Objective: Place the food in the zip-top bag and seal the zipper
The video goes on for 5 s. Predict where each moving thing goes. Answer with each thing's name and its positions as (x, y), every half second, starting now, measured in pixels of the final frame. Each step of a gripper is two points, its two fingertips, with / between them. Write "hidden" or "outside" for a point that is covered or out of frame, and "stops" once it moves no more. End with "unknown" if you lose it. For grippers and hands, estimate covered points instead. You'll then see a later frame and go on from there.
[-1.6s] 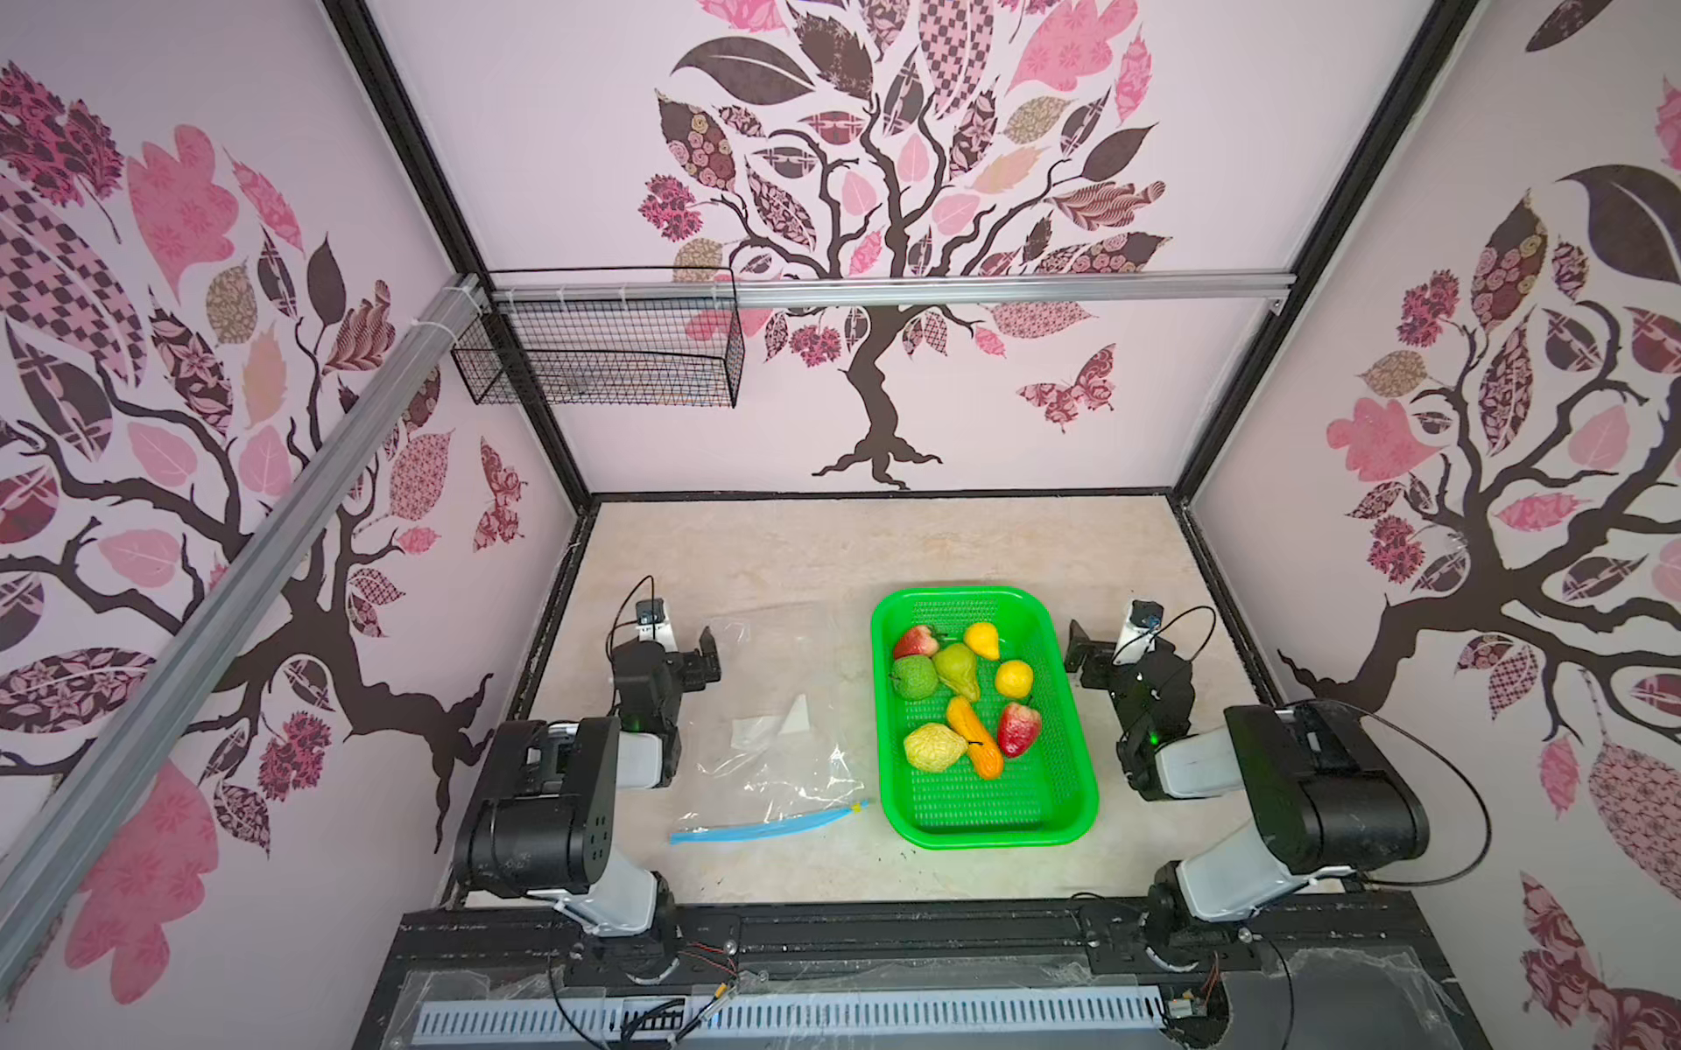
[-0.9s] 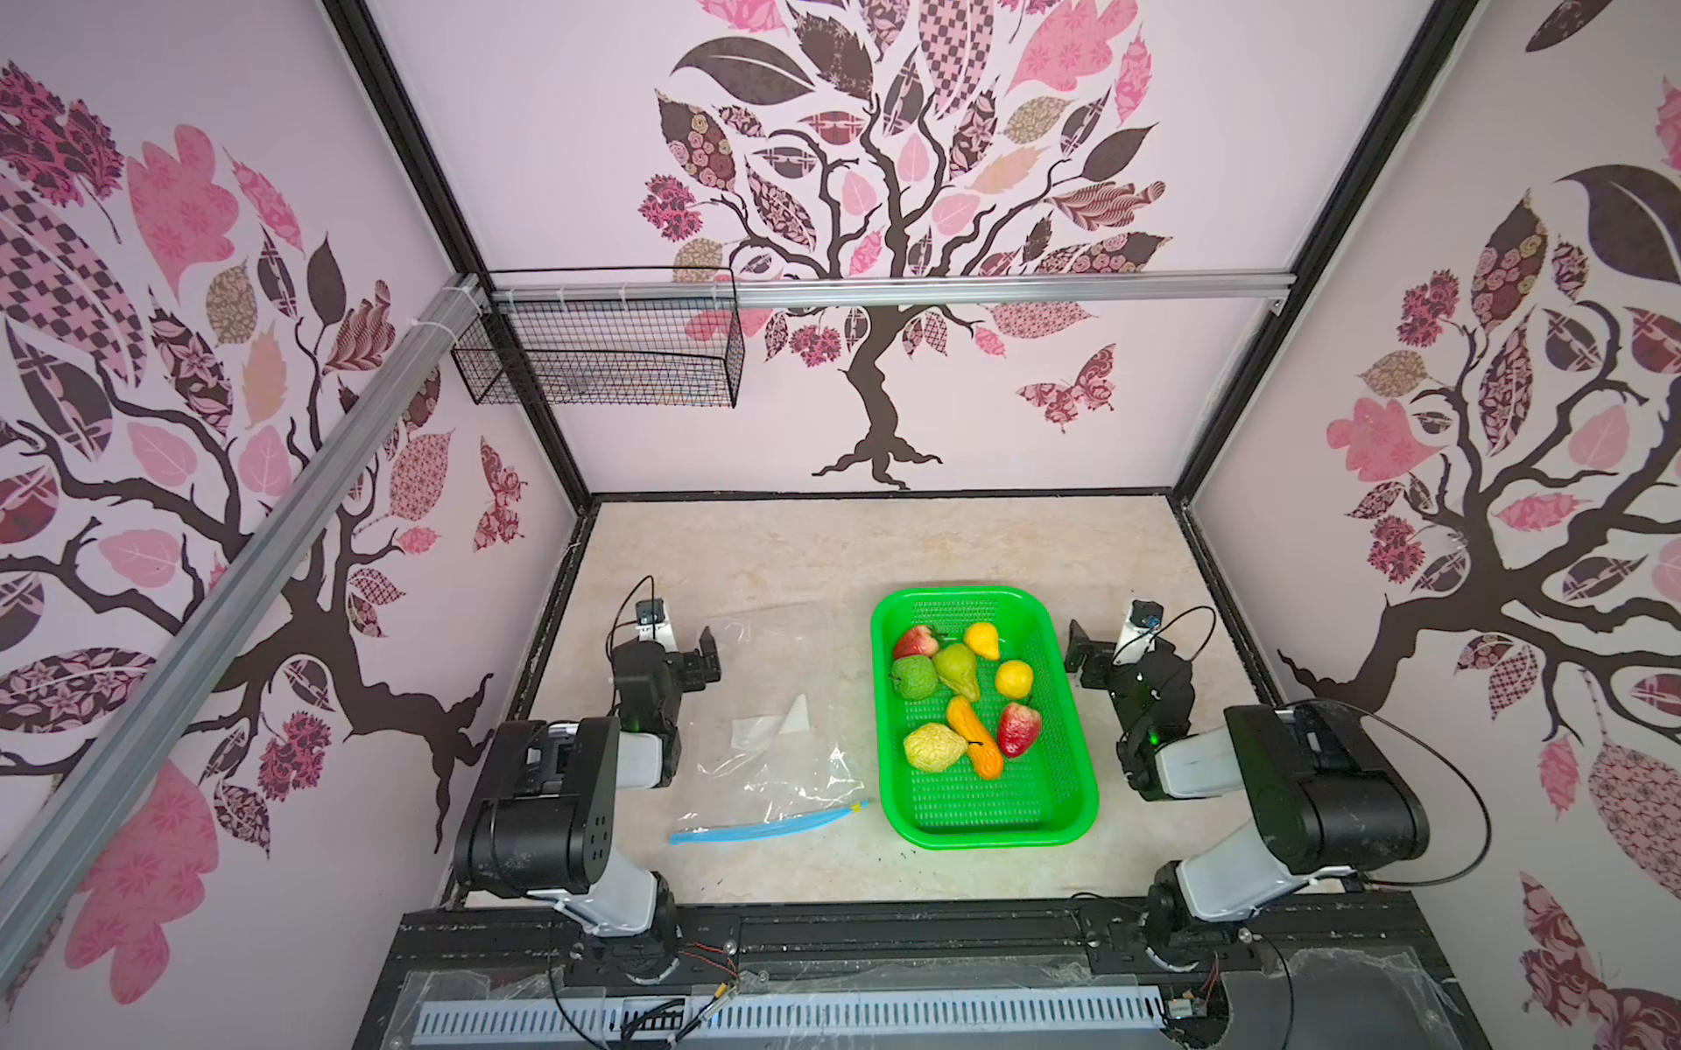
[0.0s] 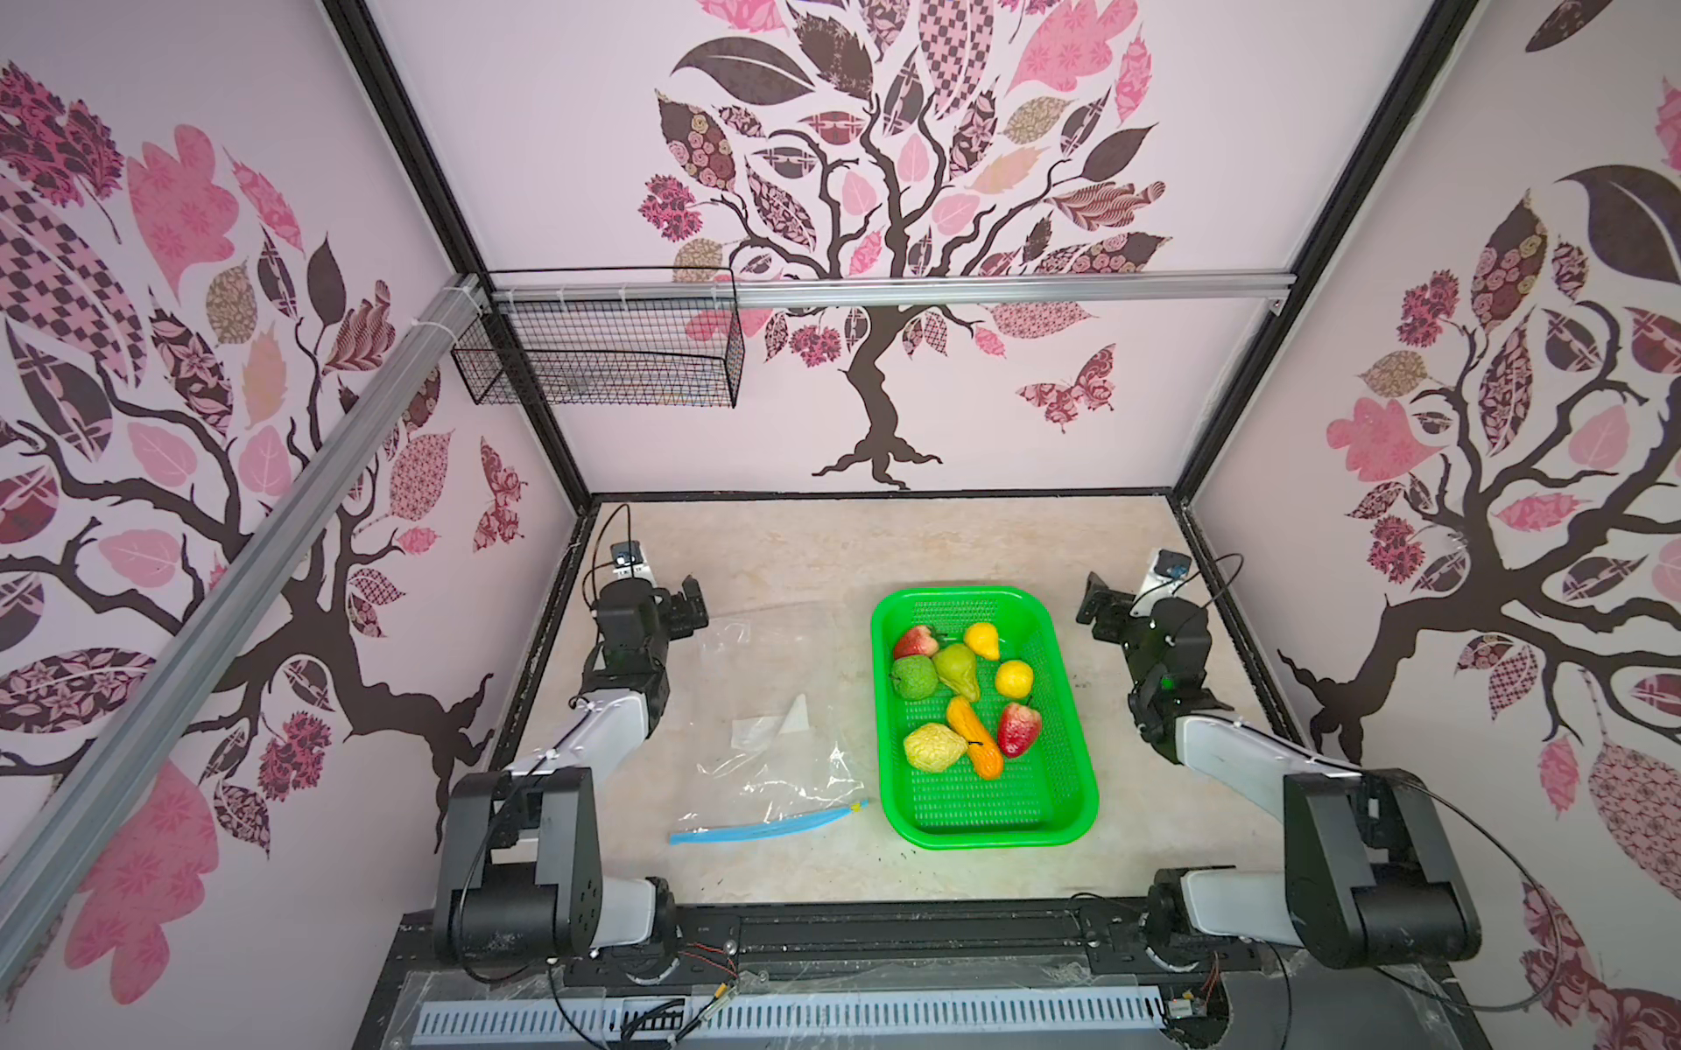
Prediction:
clear zip-top bag with blue zipper: (772, 719) (772, 719) (772, 719) (772, 719) (772, 719) (772, 719) (781, 716) (817, 701) stops
green plastic basket: (982, 714) (982, 714) (982, 714) (1003, 693) (1024, 672) (1032, 664) (1032, 664) (1034, 662) (1040, 654) (1048, 645) (1051, 640)
pale yellow potato: (935, 745) (935, 745) (935, 745) (956, 727) (977, 708) (985, 701) (985, 701) hidden (990, 693) (1001, 684) (1003, 680)
long orange carrot-like food: (974, 738) (974, 738) (974, 738) (993, 718) (1012, 698) (1019, 690) (1019, 690) hidden (1024, 680) (1035, 672) (1038, 669)
red apple: (917, 643) (917, 643) (917, 643) (935, 628) (954, 612) (961, 606) (961, 606) (962, 605) (966, 599) (972, 592) (974, 588)
round green fruit: (914, 675) (914, 675) (914, 675) (935, 657) (956, 640) (964, 633) (964, 633) hidden (972, 627) stops
green pear: (956, 669) (956, 669) (956, 669) (977, 653) (998, 637) (1006, 630) (1006, 630) hidden (1011, 622) (1016, 613) (1019, 609)
yellow lemon: (982, 638) (982, 638) (982, 638) (1000, 621) (1017, 605) (1024, 598) hidden (1025, 597) (1027, 591) (1032, 582) (1035, 577)
round yellow-orange fruit: (1014, 677) (1014, 677) (1014, 677) (1032, 660) (1051, 642) (1059, 635) (1059, 635) (1059, 634) (1061, 628) (1069, 617) (1072, 614)
red strawberry: (1019, 727) (1019, 727) (1019, 727) (1038, 709) (1056, 690) (1064, 682) (1064, 682) hidden (1072, 669) (1078, 658) (1080, 654)
robot's left gripper: (624, 592)/(689, 578) (652, 602)/(706, 577) (706, 612)/(756, 591) (719, 612)/(766, 590) (727, 641)/(778, 618) (663, 702)/(723, 668) (701, 774)/(755, 732) (757, 752)/(806, 712) (765, 675)/(818, 651) (770, 680)/(824, 660) (756, 707)/(810, 684)
robot's right gripper: (1092, 575)/(1153, 588) (1048, 592)/(1105, 607) (1035, 666)/(1097, 668) (1051, 658)/(1115, 665) (1066, 594)/(1127, 602) (1061, 562)/(1123, 574) (938, 596)/(998, 585) (879, 732)/(916, 712) (896, 766)/(932, 753) (901, 762)/(942, 754) (874, 759)/(919, 751)

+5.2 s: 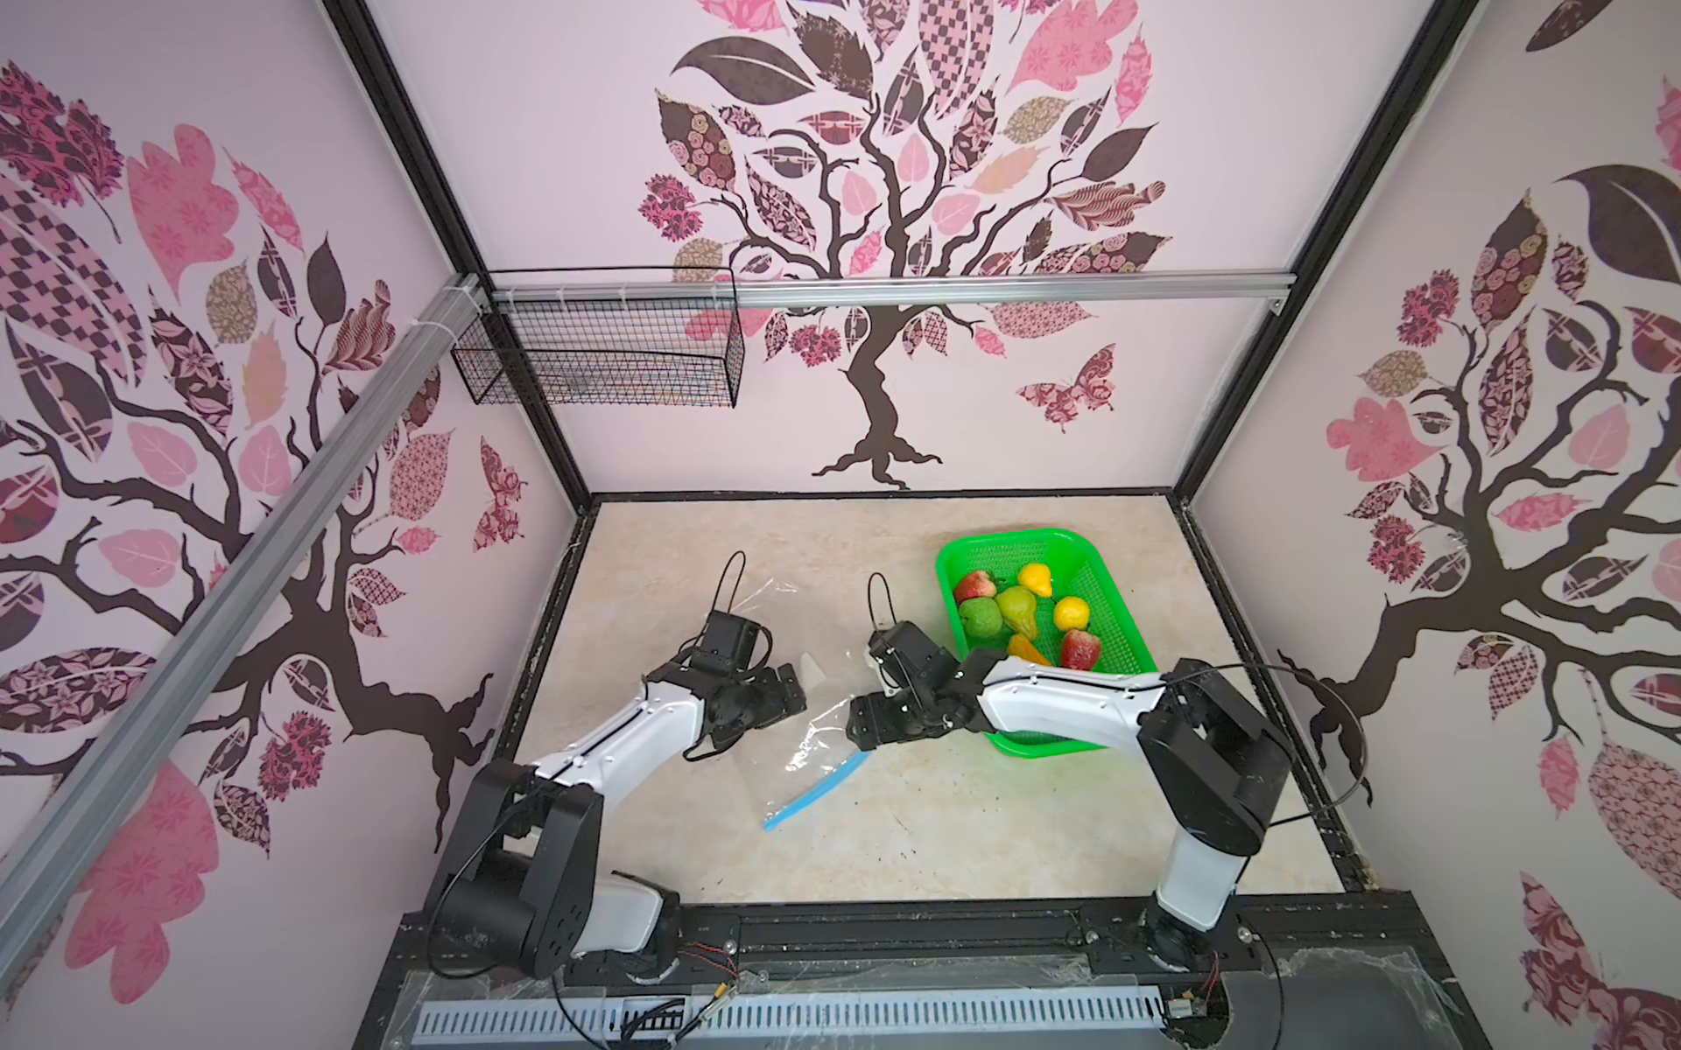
clear zip-top bag with blue zipper: (793, 693) (780, 688) (772, 685) (771, 685) (770, 685) (762, 685) (764, 679) (780, 671) (805, 663) (833, 655) (834, 654)
robot's left gripper: (748, 722)/(802, 697) (741, 718)/(799, 700) (790, 706)/(843, 726) (806, 710)/(849, 733) (822, 719)/(842, 729) (828, 721)/(829, 722) (838, 676)/(839, 676) (860, 646)/(861, 646) (869, 648)/(870, 648) (881, 621)/(913, 613) (884, 636)/(921, 642)
robot's right gripper: (848, 733)/(893, 725) (853, 660)/(896, 657) (936, 583)/(1002, 574) (992, 629)/(1060, 622) (992, 635)/(1060, 629) (961, 667)/(1021, 663) (911, 694)/(951, 692) (880, 681)/(909, 683) (888, 670)/(891, 671) (923, 637)/(925, 637) (915, 643)/(917, 644)

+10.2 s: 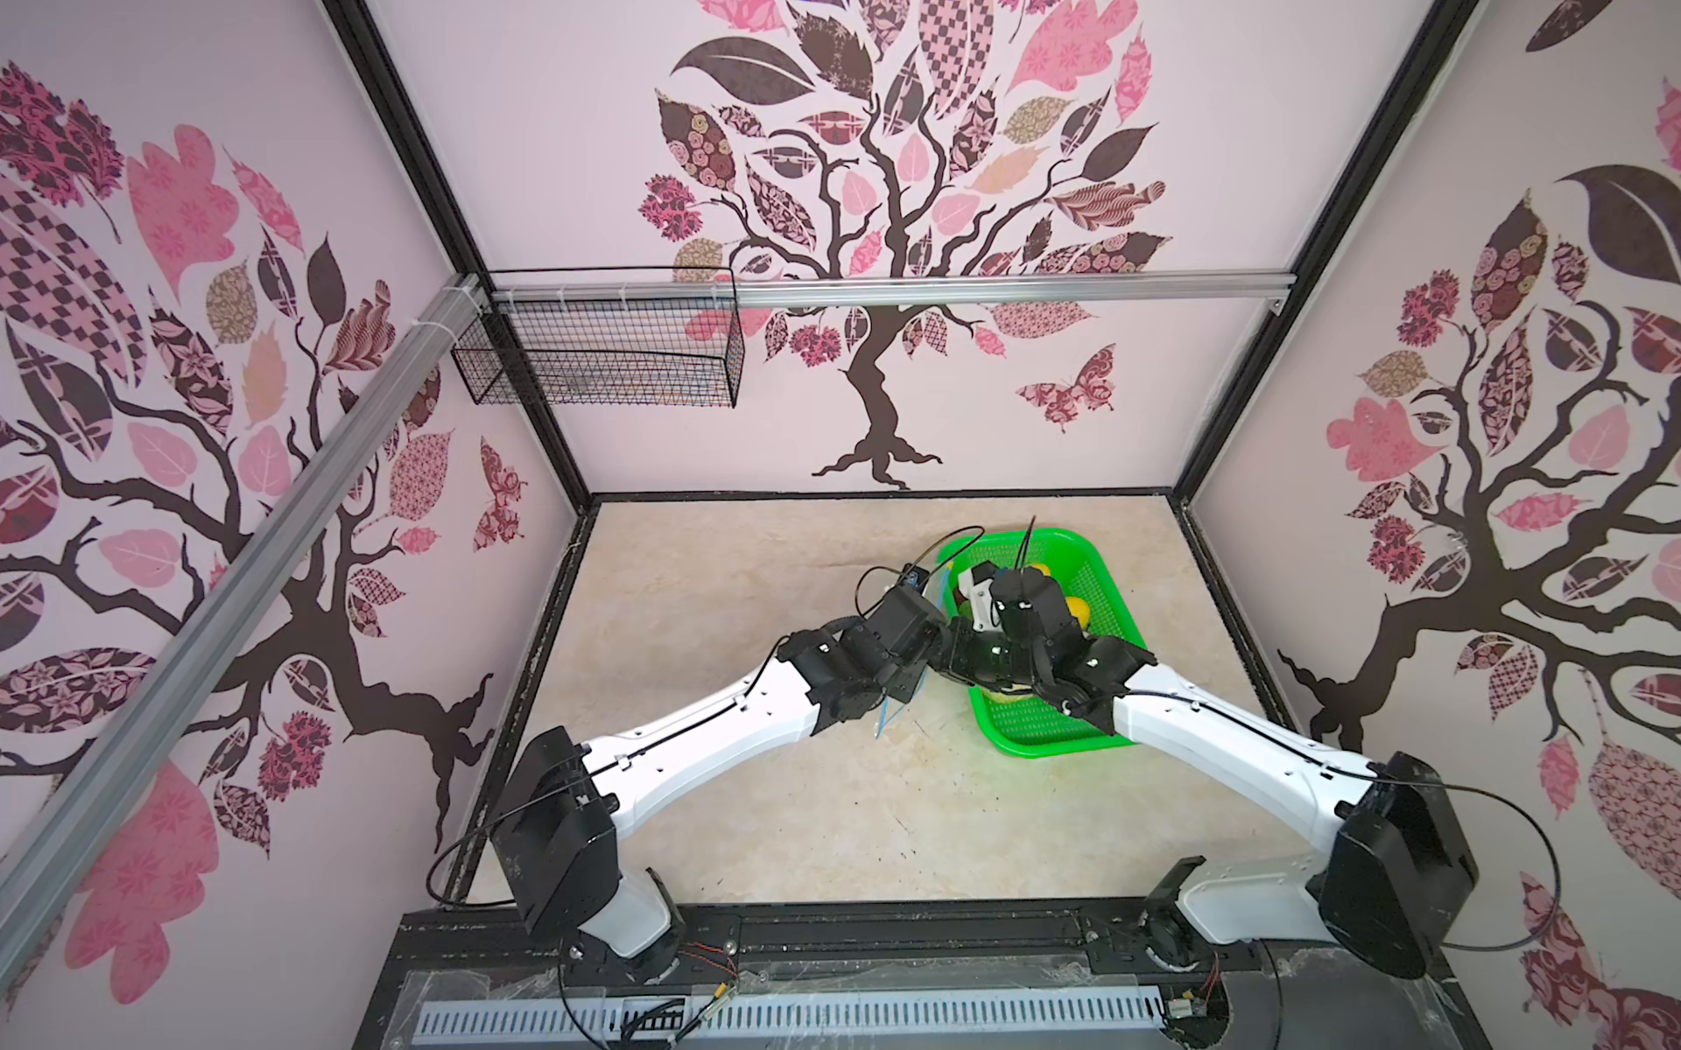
clear zip-top bag with blue zipper: (830, 646) (822, 648) (802, 654) (783, 659) (766, 667) (752, 675) (738, 683) (744, 689) (757, 695) stops
pale yellow potato: (1003, 680) (1003, 680) (1003, 680) (1003, 680) hidden hidden hidden (972, 693) stops
robot's left gripper: (882, 639)/(900, 648) (876, 630)/(878, 630) (832, 625)/(834, 626) (817, 652)/(819, 651) (820, 645)/(822, 645) (821, 631)/(822, 631) (802, 673)/(804, 672) (803, 684)/(804, 683) (826, 687)/(827, 687) stops
robot's right gripper: (915, 651)/(916, 652) (916, 653)/(917, 654) (891, 654)/(892, 654) (887, 674)/(893, 674) (918, 639)/(956, 639) (970, 684)/(1028, 680) (924, 740)/(975, 733) (911, 712)/(956, 706) (965, 687)/(1020, 674) (951, 701)/(999, 683) (947, 705)/(988, 688)

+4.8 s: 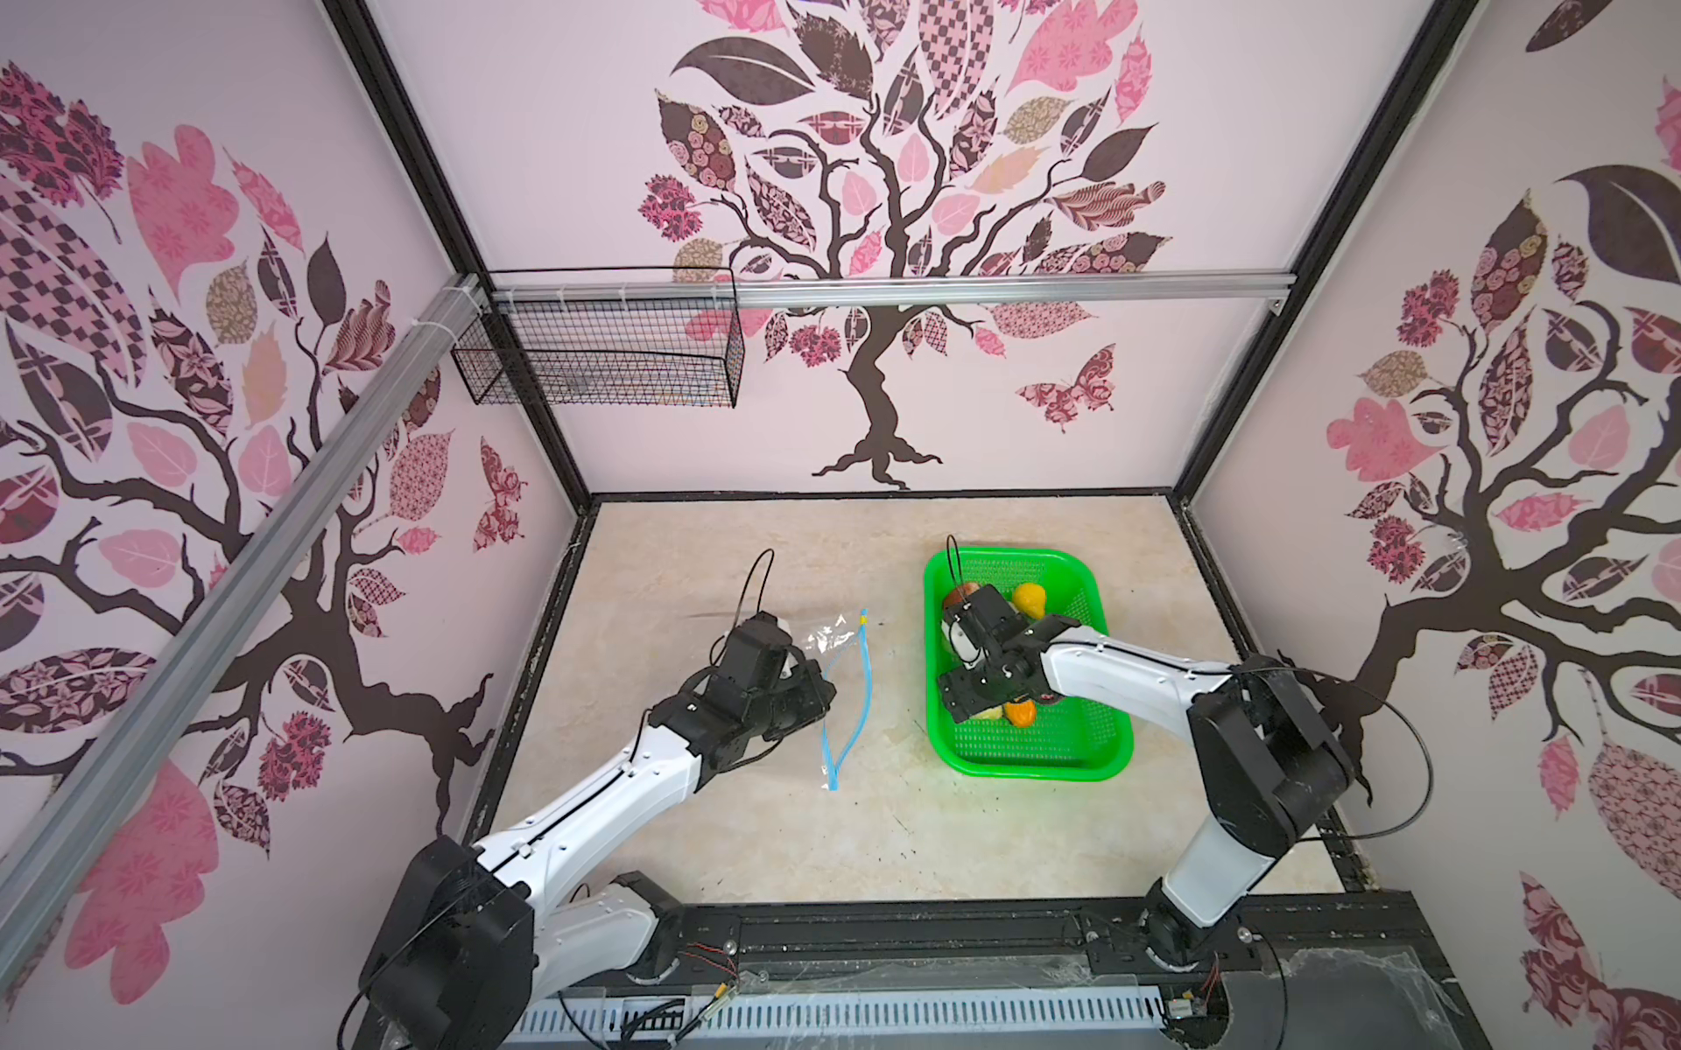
pale yellow potato: (972, 693) (977, 681) (981, 669) (926, 658) (881, 652) (870, 664) (873, 684) (870, 688) (867, 692) (842, 702) (768, 742)
robot's right gripper: (946, 703)/(990, 685) (951, 703)/(985, 689) (964, 676)/(1001, 667) (910, 657)/(937, 658) (857, 641)/(876, 646) (846, 651)/(867, 660) (842, 679)/(871, 689) (842, 686)/(870, 697) (845, 675)/(872, 693) (838, 662)/(872, 684) (848, 660)/(887, 677)

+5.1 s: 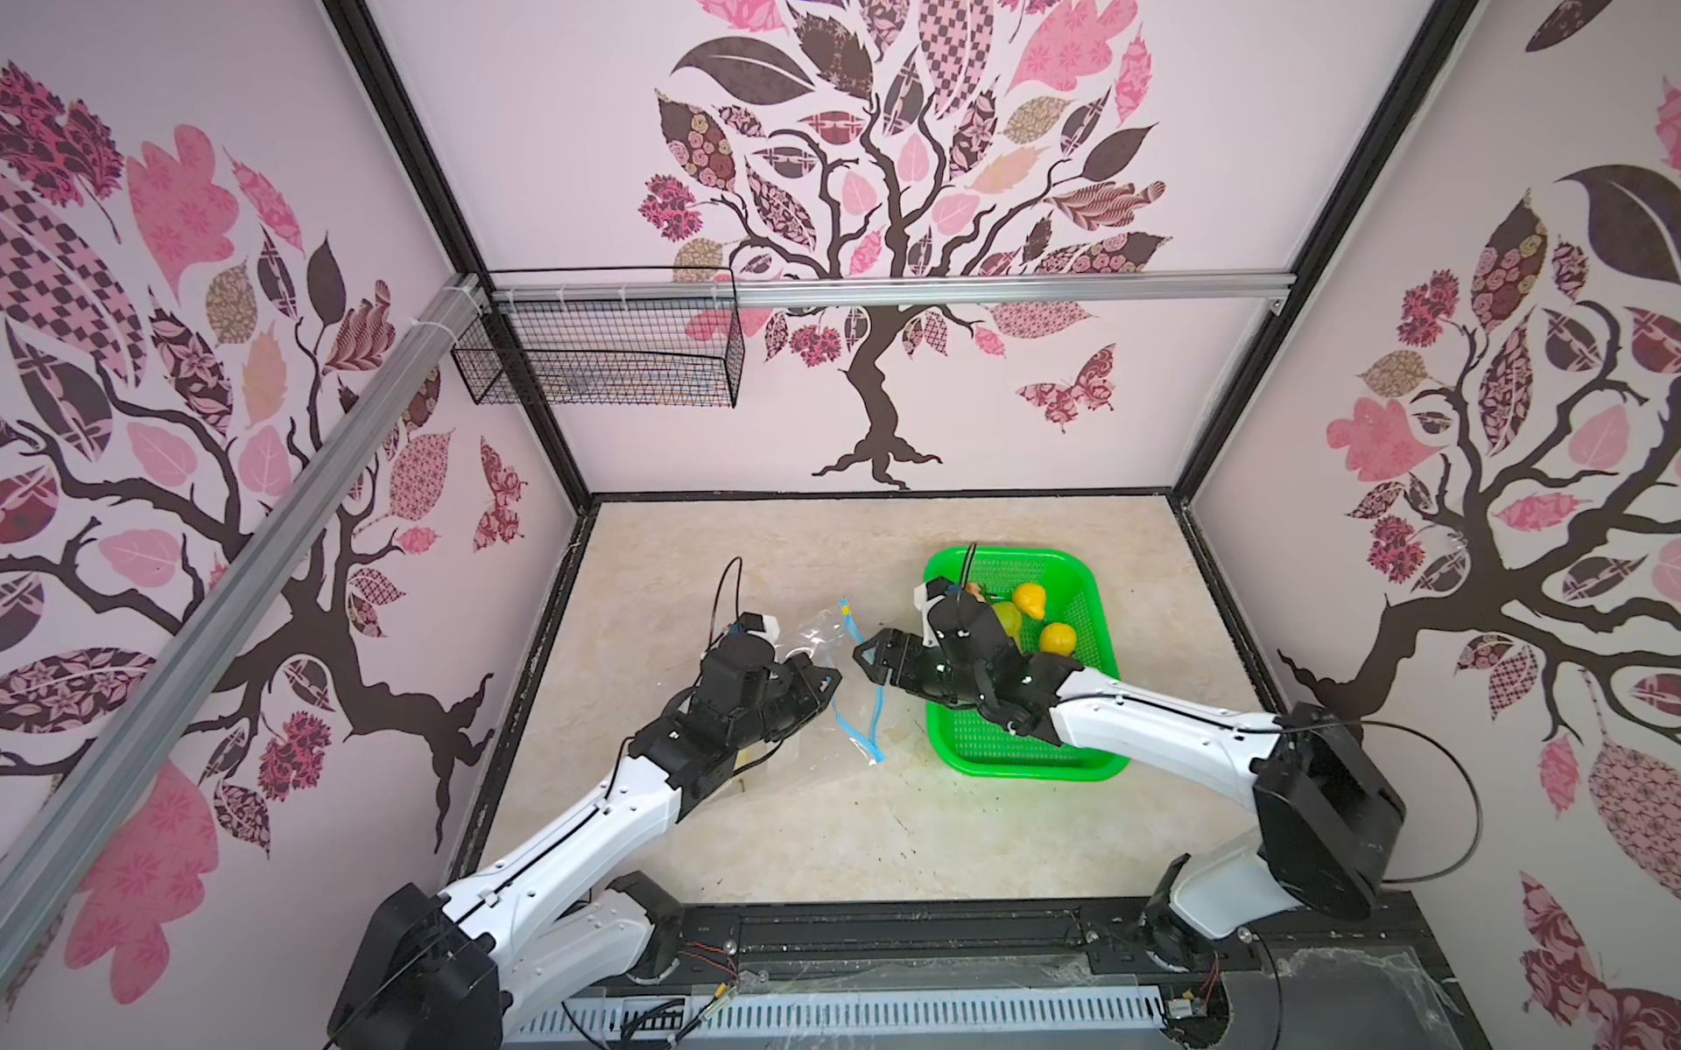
long orange carrot-like food: hidden hidden (1011, 690) (1011, 690) (1003, 693) (1003, 672) (953, 687) (922, 694) (904, 695) stops
robot's left gripper: (838, 678)/(839, 677) (840, 678)/(842, 678) (861, 703)/(862, 702) (874, 712)/(876, 712) (868, 706)/(869, 706) (859, 702)/(860, 702) (853, 697)/(854, 696) (859, 699)/(861, 699) (875, 690)/(876, 689) stops
robot's right gripper: (854, 653)/(895, 668) (928, 621)/(981, 627) (981, 663)/(1043, 655) (983, 694)/(1034, 684) (993, 705)/(1020, 700) (995, 687)/(1019, 683) (955, 697)/(973, 696) (899, 711)/(914, 712) (889, 712)/(904, 715) (882, 691)/(898, 695) (869, 704)/(893, 707)

